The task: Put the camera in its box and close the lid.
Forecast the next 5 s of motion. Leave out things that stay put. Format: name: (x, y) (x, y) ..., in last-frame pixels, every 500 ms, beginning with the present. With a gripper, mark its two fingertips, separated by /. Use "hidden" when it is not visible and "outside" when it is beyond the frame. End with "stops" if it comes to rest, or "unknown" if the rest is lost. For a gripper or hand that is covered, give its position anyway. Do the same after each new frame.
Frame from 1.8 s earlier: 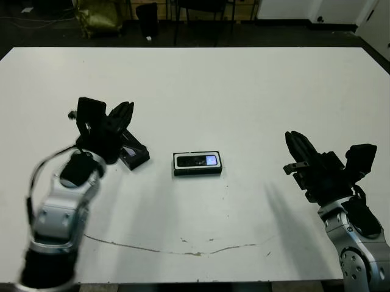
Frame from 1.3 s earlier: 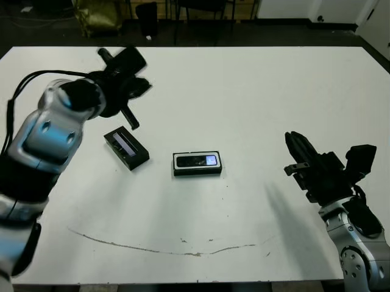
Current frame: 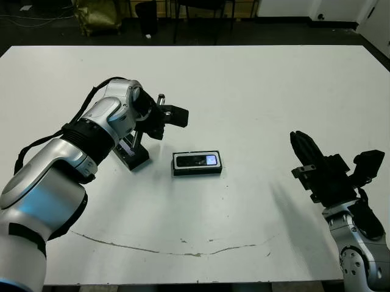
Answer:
black box lid: (127, 148) (127, 148) (125, 149) (121, 150) (118, 150) (115, 149) (113, 149) hidden (113, 149) stops
left gripper: (159, 135)/(161, 139) (150, 141)/(153, 145) (146, 149)/(149, 152) (145, 157)/(149, 160) (140, 162)/(145, 166) (135, 168)/(140, 171) (124, 173)/(129, 177) (132, 175)/(136, 179) (153, 156)/(156, 160) (149, 146)/(152, 150) (148, 156)/(152, 159)
right gripper: (291, 132)/(298, 131) (291, 133)/(298, 131) (291, 134)/(297, 132) (291, 134)/(297, 133) (291, 135)/(298, 134) (292, 136)/(299, 135) (293, 136)/(300, 135) (293, 137)/(300, 136) (292, 138)/(298, 137) stops

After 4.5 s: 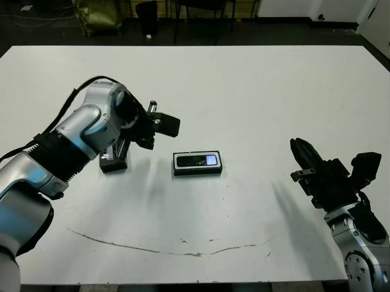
black box lid: (113, 149) (113, 149) (113, 149) (112, 149) (108, 149) (104, 148) stops
left gripper: (149, 146)/(152, 150) (148, 156)/(152, 159) (139, 158)/(143, 161) (130, 161)/(135, 164) (123, 162)/(128, 165) (116, 164)/(121, 167) (144, 152)/(148, 156) (166, 134)/(173, 140) (132, 137)/(155, 146) (97, 140)/(137, 152) (83, 140)/(129, 149)
right gripper: (291, 139)/(297, 138) (291, 140)/(297, 139) (291, 140)/(297, 139) (291, 140)/(297, 139) (291, 140)/(298, 139) (292, 140)/(298, 139) (290, 142)/(297, 140) (287, 143)/(294, 141) (283, 143)/(290, 142) (279, 144)/(286, 142) (278, 145)/(284, 144)

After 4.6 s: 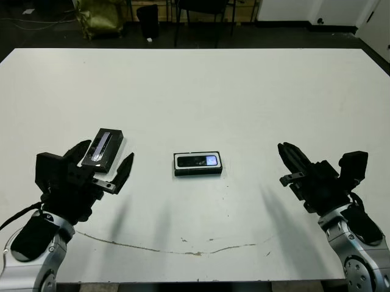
left gripper: (90, 141)/(133, 153) (81, 139)/(127, 148) (70, 138)/(120, 145) (69, 138)/(117, 147) (73, 140)/(118, 148) (78, 139)/(121, 147) (81, 139)/(123, 146) (84, 142)/(123, 148) (85, 144)/(123, 151) (85, 147)/(122, 153) (86, 148)/(122, 153)

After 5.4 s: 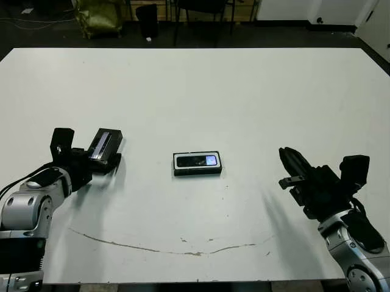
black box lid: (102, 150) (97, 150) (97, 135) (125, 105) (169, 106) (179, 130) (181, 142) (183, 145) (184, 147) (184, 153) (187, 156)
left gripper: (86, 149)/(121, 154) (84, 148)/(113, 153) (83, 134)/(111, 144) (111, 101)/(134, 122) (156, 94)/(170, 126) (167, 118)/(179, 147) (171, 129)/(179, 157) (174, 131)/(180, 160) (175, 133)/(182, 162) (175, 141)/(183, 168) (177, 145)/(185, 172)
right gripper: (280, 148)/(286, 147) (280, 149)/(286, 148) (279, 150)/(285, 149) (277, 151)/(283, 150) (275, 153)/(282, 151) stops

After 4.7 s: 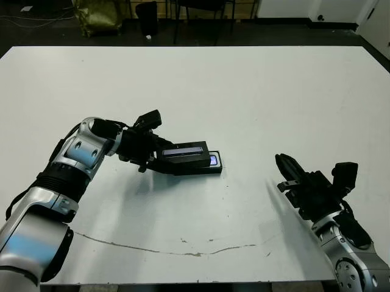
black box lid: (184, 156) (188, 157) (193, 157) (198, 157) (199, 157) (200, 157) (199, 157) (196, 157) stops
left gripper: (175, 145)/(183, 172) (179, 145)/(186, 173) (183, 144)/(191, 172) (187, 144)/(195, 172) (188, 144)/(195, 172) (189, 145)/(196, 173) (188, 144)/(196, 172) (185, 144)/(193, 172) stops

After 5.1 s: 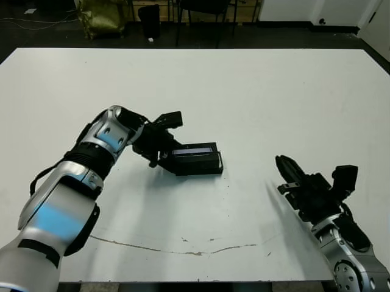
black box lid: (193, 156) (194, 156) (199, 155) (198, 153) (199, 155) (199, 157) (199, 159) stops
left gripper: (183, 145)/(190, 172) (184, 145)/(191, 172) (186, 145)/(196, 173) (186, 143)/(196, 169) (186, 144)/(196, 170) (187, 145)/(196, 174) (188, 147)/(195, 176) (190, 147)/(196, 177) (196, 145)/(201, 177) (202, 140)/(205, 177) (202, 139)/(205, 177)

